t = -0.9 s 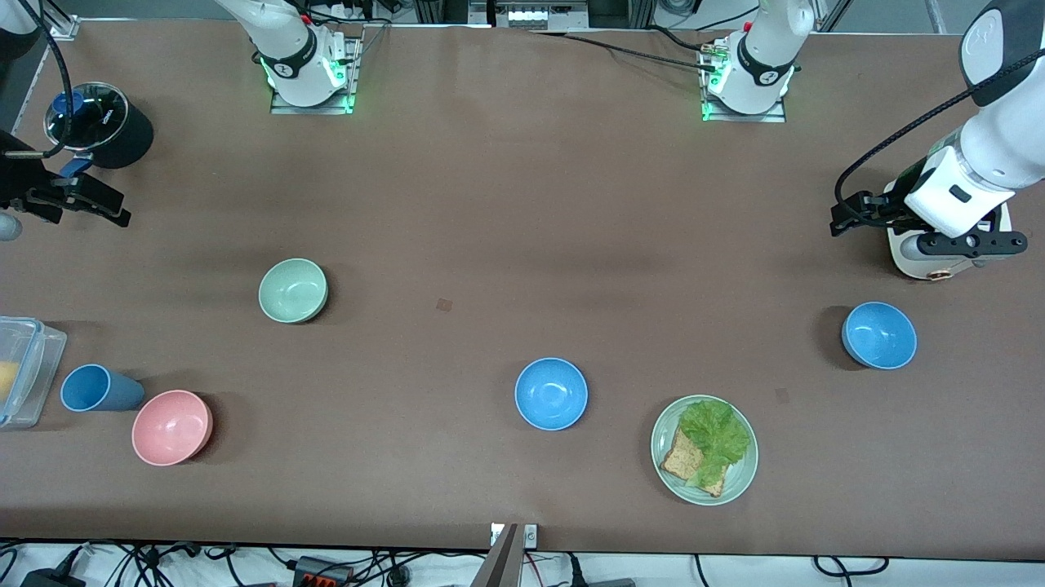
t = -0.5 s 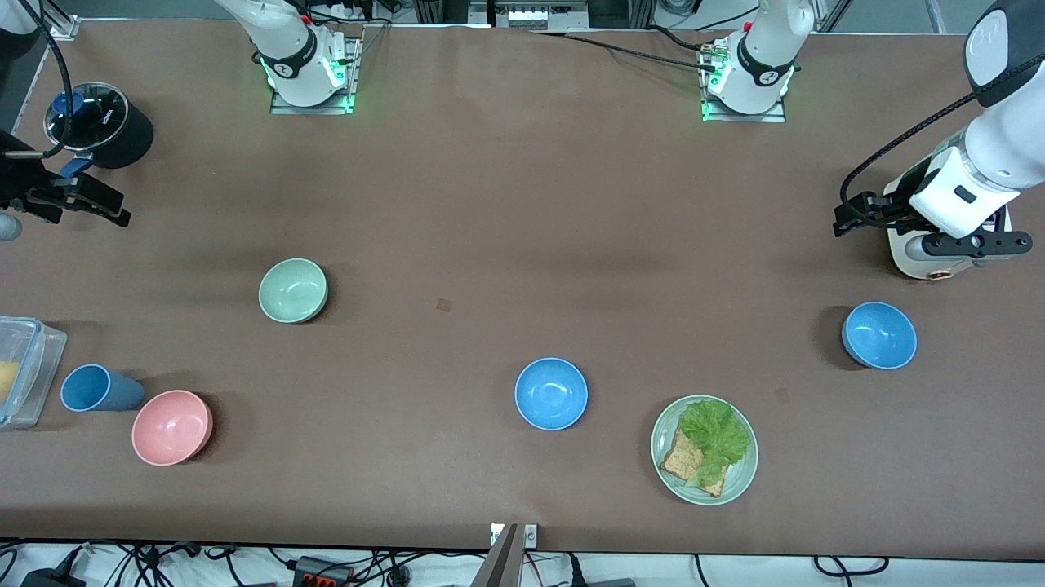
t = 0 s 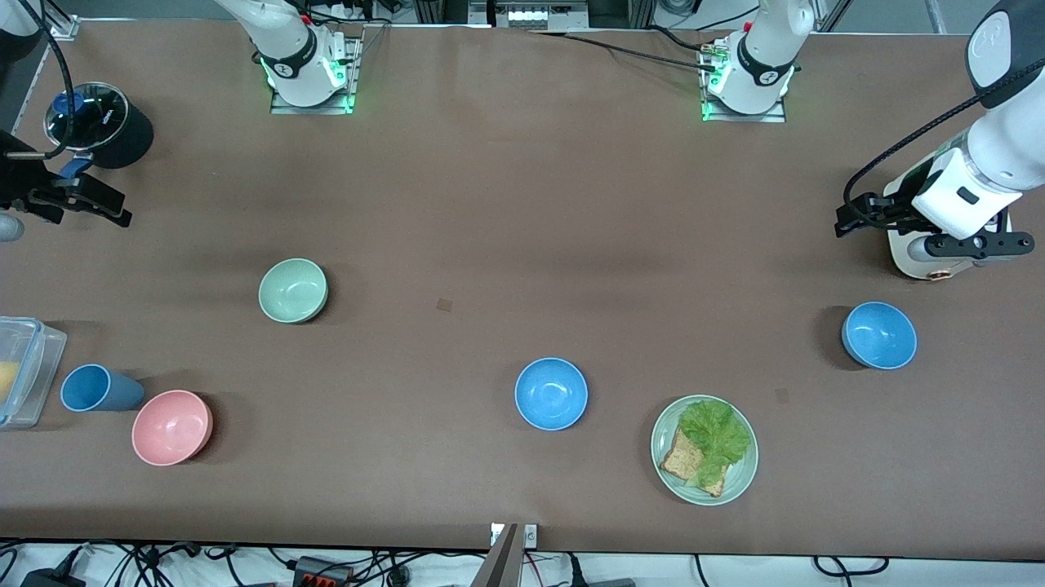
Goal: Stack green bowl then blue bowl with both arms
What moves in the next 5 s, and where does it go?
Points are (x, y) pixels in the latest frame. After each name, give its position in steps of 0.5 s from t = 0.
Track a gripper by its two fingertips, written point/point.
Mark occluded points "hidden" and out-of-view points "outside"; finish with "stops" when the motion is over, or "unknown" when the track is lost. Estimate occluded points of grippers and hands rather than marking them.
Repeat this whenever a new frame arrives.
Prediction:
green bowl: (292, 290) (292, 290) (292, 290) (292, 290) (296, 289) (304, 287) (321, 283) (439, 257) (519, 250) (532, 248) (534, 248)
blue bowl: (878, 336) (878, 336) (878, 336) (878, 336) (878, 336) (878, 336) (878, 336) (869, 328) (857, 319) (810, 280) (708, 251)
robot's left gripper: (838, 232)/(895, 231) (843, 234)/(899, 231) (870, 297)/(918, 291) (882, 349)/(927, 352) (905, 342)/(952, 352) (897, 328)/(940, 337) (882, 329)/(917, 338) (891, 334)/(901, 337) (884, 332)/(886, 333) (858, 289)/(860, 290) (741, 252)/(743, 252)
robot's right gripper: (63, 218)/(126, 221) (76, 229)/(137, 232) (136, 268)/(190, 270) (201, 302)/(247, 303) (238, 292)/(280, 295) (260, 291)/(273, 291) (287, 280)/(290, 280) (405, 258)/(407, 258) (489, 249)/(491, 249) (503, 245)/(507, 245) (443, 277)/(482, 281)

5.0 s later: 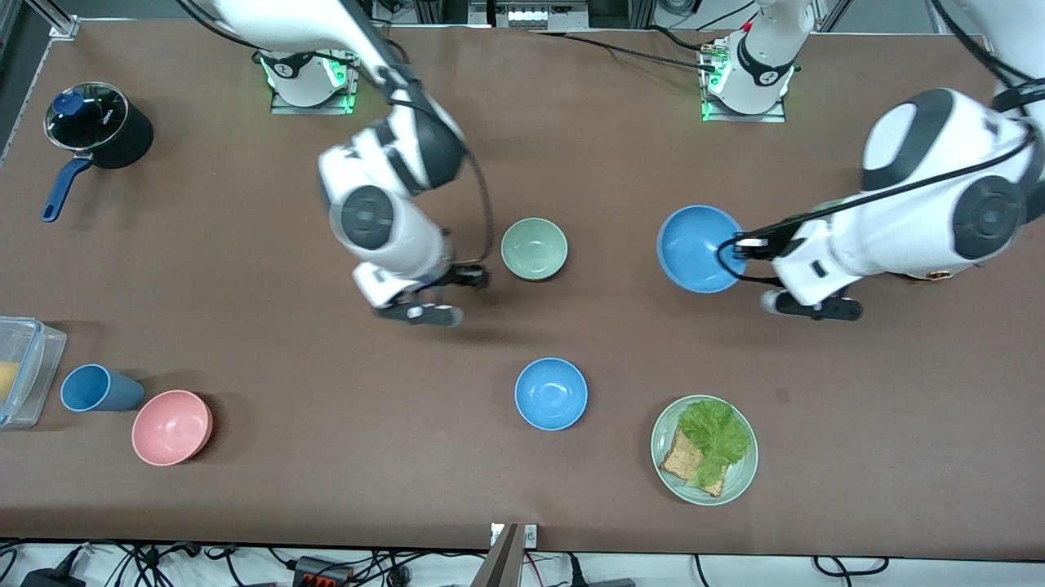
blue bowl: (702, 249) (612, 260) (569, 259) (552, 252) (535, 244) stops
robot's left gripper: (736, 252)/(738, 253) (637, 261)/(639, 261) (584, 252)/(586, 251) (567, 248)/(570, 248) (560, 240)/(562, 240) (559, 239)/(567, 239) (585, 254)/(601, 253) (652, 285)/(673, 286) (699, 299)/(748, 310) (789, 299)/(849, 308) (855, 268)/(920, 269)
robot's right gripper: (435, 279)/(476, 284) (250, 328)/(302, 332) (163, 299)/(216, 306) (68, 282)/(128, 284) (54, 260)/(118, 261) (72, 231)/(133, 232) (69, 217)/(130, 219) stops

